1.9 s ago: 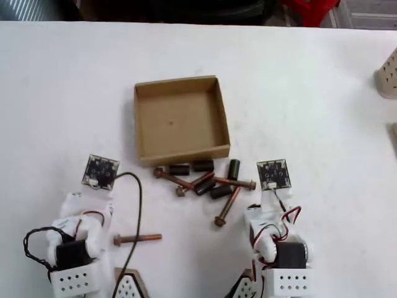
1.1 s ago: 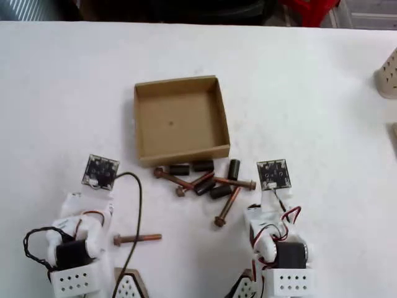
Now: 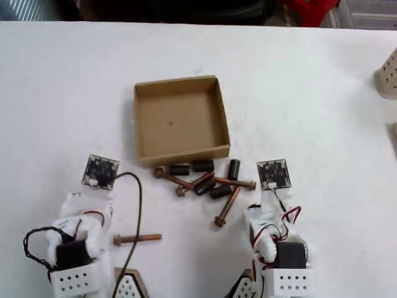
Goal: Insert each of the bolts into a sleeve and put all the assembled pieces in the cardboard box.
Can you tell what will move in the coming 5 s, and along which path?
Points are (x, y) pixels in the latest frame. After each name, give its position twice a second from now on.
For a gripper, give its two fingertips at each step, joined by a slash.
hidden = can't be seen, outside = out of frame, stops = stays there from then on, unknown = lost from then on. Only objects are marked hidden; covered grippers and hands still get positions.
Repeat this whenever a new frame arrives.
left gripper: (91, 225)/(97, 226) (91, 225)/(97, 226) (91, 225)/(97, 226) (91, 225)/(97, 226) (87, 221)/(93, 222) (88, 204)/(94, 206) (121, 199)/(126, 202) (135, 200)/(139, 205) (58, 179)/(64, 180) (25, 184)/(31, 181) (17, 192)/(22, 188)
right gripper: (256, 210)/(262, 209) (256, 210)/(262, 209) (270, 210)/(276, 210) (272, 210)/(278, 210) (272, 210)/(279, 210) (272, 210)/(279, 210) (272, 210)/(279, 210) (273, 207)/(280, 207) (265, 197)/(274, 195) (228, 198)/(239, 191) (189, 215)/(195, 203)

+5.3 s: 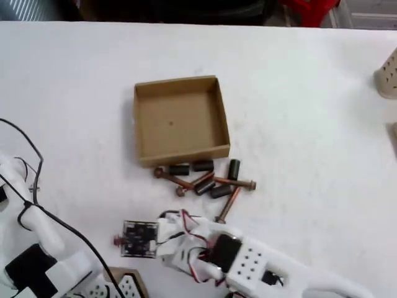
copper flange bolt: (137, 238) hidden hidden hidden (169, 191) (165, 197) (162, 201) stops
left gripper: (16, 196)/(21, 191) (16, 196)/(21, 191) (17, 195)/(22, 190) (17, 194)/(22, 189) (20, 194)/(25, 189) (24, 194)/(29, 189) (25, 193)/(30, 188) (25, 193)/(30, 188) (26, 193)/(31, 188) (28, 192)/(33, 187) (40, 189)/(47, 185)
right gripper: (166, 231)/(167, 214) (154, 242)/(154, 227) (147, 232)/(149, 223) (152, 205)/(158, 198) (167, 192)/(175, 186) (163, 201)/(172, 194) (172, 192)/(184, 184) (206, 173)/(221, 169) (223, 167)/(241, 165) stops

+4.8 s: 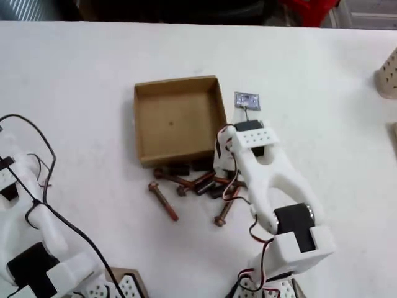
copper flange bolt: (163, 201) (163, 201) (163, 201) (163, 201) (163, 201) (161, 203) (152, 201) (123, 192) (123, 192) (124, 189) (124, 186)
left gripper: (29, 191)/(34, 187) (58, 185)/(65, 182) (88, 179)/(96, 177) (139, 185)/(156, 186) (148, 189)/(167, 190) (152, 190)/(166, 191) (146, 188)/(157, 189) (114, 180)/(126, 179) (116, 182)/(131, 182) (118, 177)/(130, 176) (118, 174)/(129, 173)

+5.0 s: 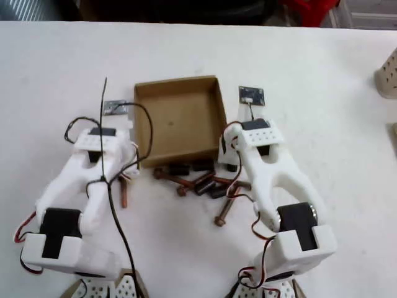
copper flange bolt: (124, 186) (113, 178) (107, 169) stops
black sleeve: (233, 163) (231, 164) hidden (213, 155) (196, 156) (196, 169) (215, 150) (206, 168) (208, 177) (212, 179) (216, 182)
left gripper: (118, 174)/(129, 173) (106, 167)/(116, 165) (99, 158)/(109, 156) stops
right gripper: (227, 163)/(239, 164) (226, 163)/(238, 165) (224, 161)/(236, 161) (208, 156)/(220, 155) (190, 158)/(202, 155) (190, 170)/(202, 167) (209, 152)/(221, 150) (200, 169)/(212, 166) (202, 178)/(214, 174) (206, 180)/(218, 177) (211, 183)/(222, 179)

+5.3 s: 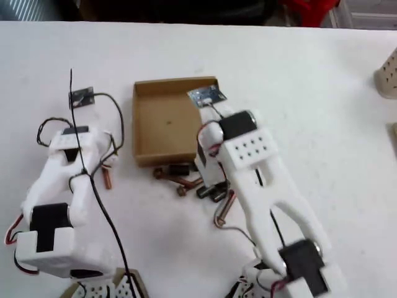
black sleeve: (219, 183) (209, 183) (200, 185) hidden hidden (195, 148) (227, 148) (257, 160) (258, 166) (257, 164) (255, 160)
copper flange bolt: (195, 184) (195, 184) (196, 184) (198, 186) (201, 189) (203, 192) stops
black sleeve: (207, 190) (207, 190) (207, 190) hidden hidden (213, 196) stops
right gripper: (213, 184)/(225, 180) (203, 184)/(214, 180) (194, 184)/(205, 178) (191, 175)/(201, 170) (186, 161)/(197, 156) (189, 150)/(201, 145) (222, 148)/(233, 146) (252, 160)/(264, 159) (252, 166)/(264, 164) (252, 164)/(264, 163) (249, 160)/(261, 159)

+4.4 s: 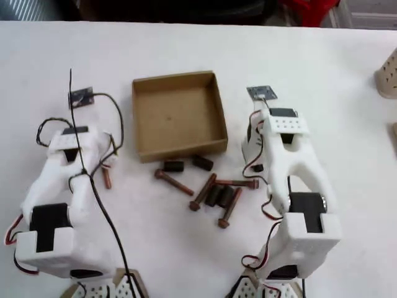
black sleeve: (258, 165) (255, 161) (252, 157) (244, 142) (240, 129) (243, 127) (222, 132) (198, 150) (174, 168) stops
left gripper: (98, 157)/(108, 155) (98, 157)/(108, 155) (98, 157)/(108, 155) (98, 157)/(108, 155) (98, 157)/(108, 155) (98, 157)/(108, 155) (98, 157)/(108, 155) (96, 157)/(106, 155) (95, 157)/(105, 155) (106, 151)/(116, 149) (116, 144)/(126, 144)
right gripper: (252, 165)/(264, 164) (250, 161)/(261, 160) (247, 157)/(259, 156) (238, 143)/(250, 141) (233, 129)/(246, 127) (236, 125)/(250, 124) (214, 133)/(228, 129) (191, 151)/(204, 146) (167, 168)/(181, 163) stops

